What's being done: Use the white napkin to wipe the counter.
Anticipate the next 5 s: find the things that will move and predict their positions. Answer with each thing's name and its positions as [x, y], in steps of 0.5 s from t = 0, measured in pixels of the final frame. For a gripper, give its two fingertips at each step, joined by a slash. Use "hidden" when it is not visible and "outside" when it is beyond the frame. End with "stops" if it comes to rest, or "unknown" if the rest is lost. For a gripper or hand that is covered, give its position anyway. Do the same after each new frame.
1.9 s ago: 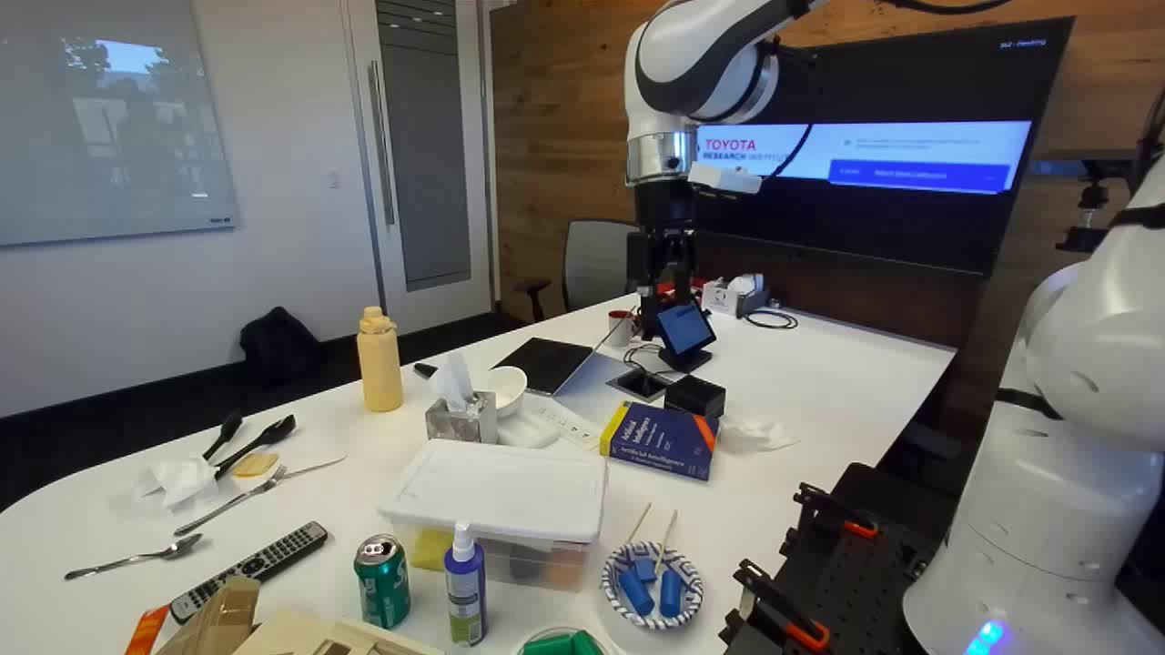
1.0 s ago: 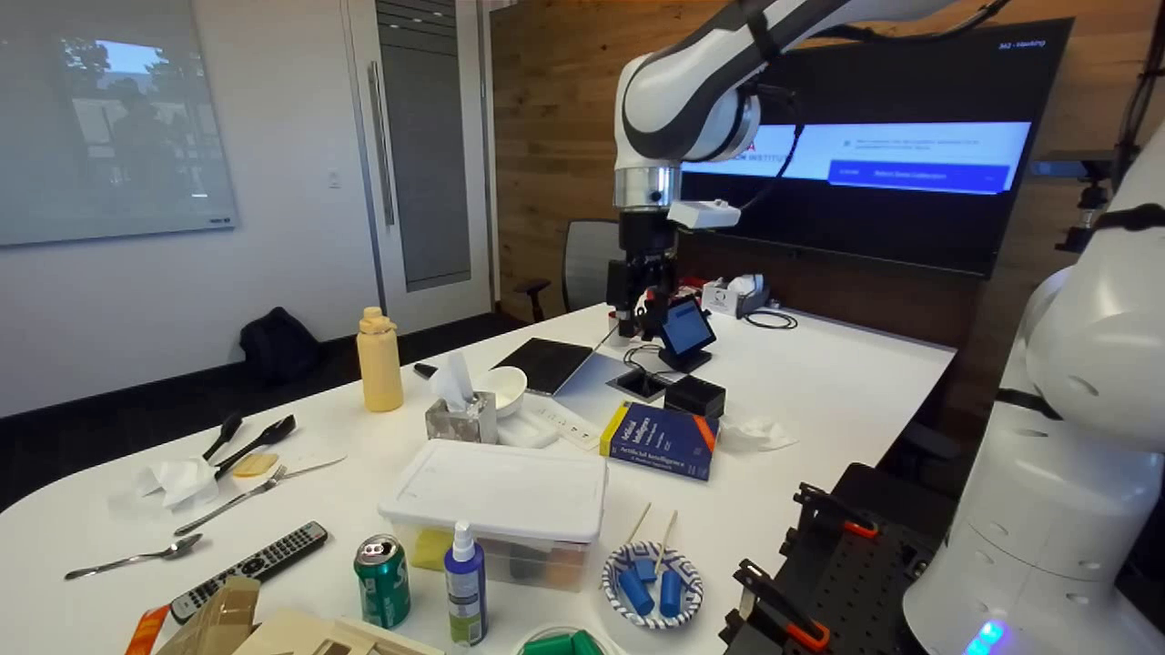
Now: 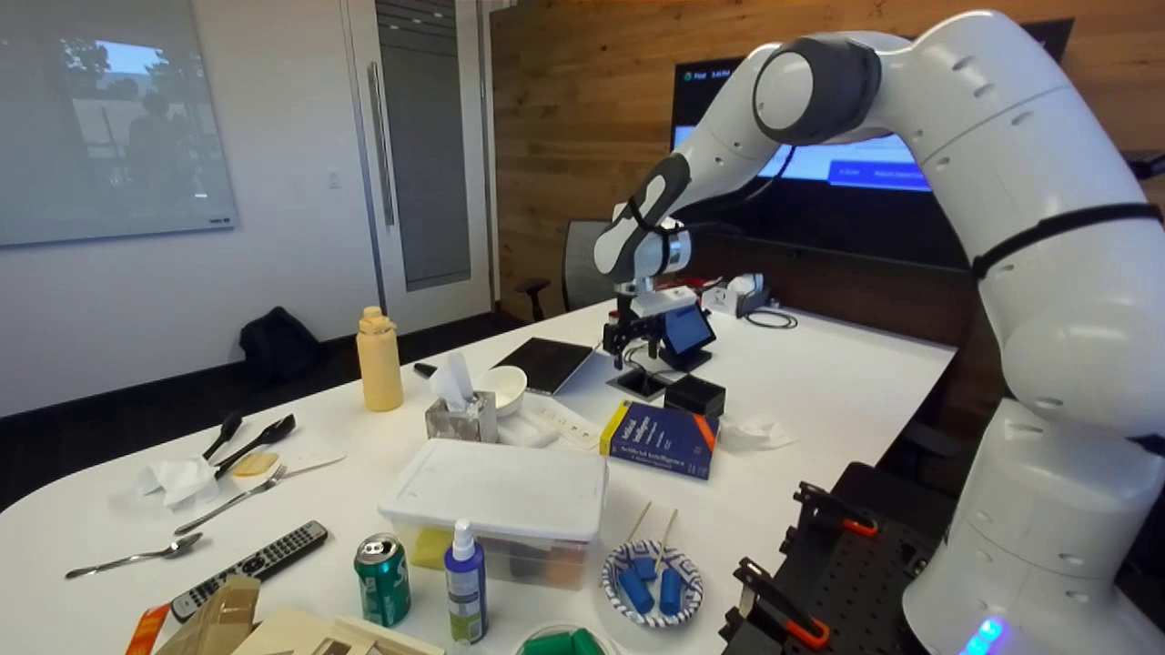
white napkin: [755, 435] [755, 435] [755, 435] [755, 435] [755, 435] [755, 435] [755, 435] [754, 435] [752, 435] [751, 413] [749, 392]
gripper: [652, 358]/[621, 368] [688, 362]/[658, 374] [686, 361]/[656, 373] [701, 366]/[671, 378] [743, 372]/[721, 387] [768, 389]/[756, 404] [769, 413]/[761, 426] [758, 427]/[749, 439] [747, 431]/[739, 440] [750, 427]/[748, 429] [750, 384]/[750, 384]

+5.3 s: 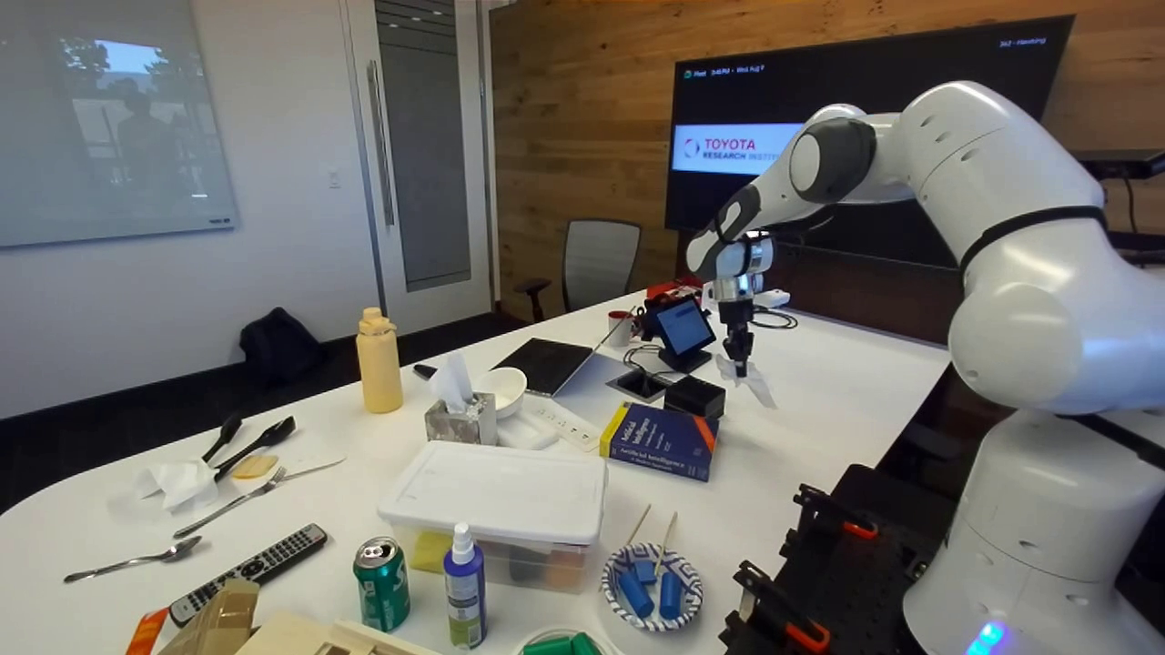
white napkin: [745, 378] [737, 399] [741, 409] [700, 432] [675, 453] [651, 474] [633, 491] [659, 476] [655, 493] [632, 501] [652, 491]
wooden chopstick: [661, 551] [661, 551] [661, 551] [661, 551] [661, 551] [661, 551] [661, 551] [661, 551] [665, 552] [691, 557] [688, 551]
gripper: [744, 375]/[743, 375] [733, 395]/[733, 395] [737, 405]/[736, 405] [701, 426]/[701, 426] [658, 460]/[658, 460] [632, 482]/[632, 482] [626, 484]/[626, 484] [654, 466]/[653, 467] [647, 500]/[647, 501] [620, 505]/[620, 506] [649, 489]/[649, 490]

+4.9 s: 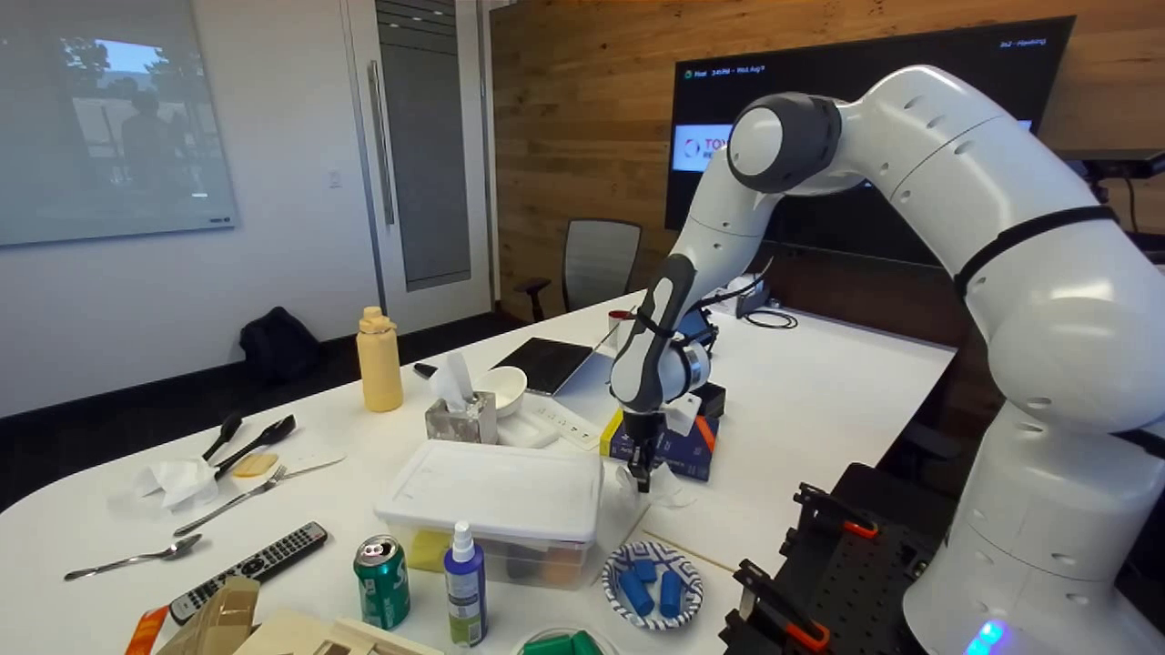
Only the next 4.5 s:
white napkin: [652, 489] [651, 503] [647, 513] [642, 499] [662, 472] [674, 416] [723, 394] [730, 400] [730, 411] [730, 420]
wooden chopstick: [621, 548] [611, 563] [603, 576] stops
gripper: [644, 489]/[644, 489] [656, 498]/[656, 499] [636, 520]/[636, 521] [624, 500]/[624, 500] [653, 488]/[652, 488] [672, 400]/[671, 401] [723, 379]/[722, 379] [733, 403]/[731, 404] [742, 387]/[728, 399] [725, 374]/[711, 391]

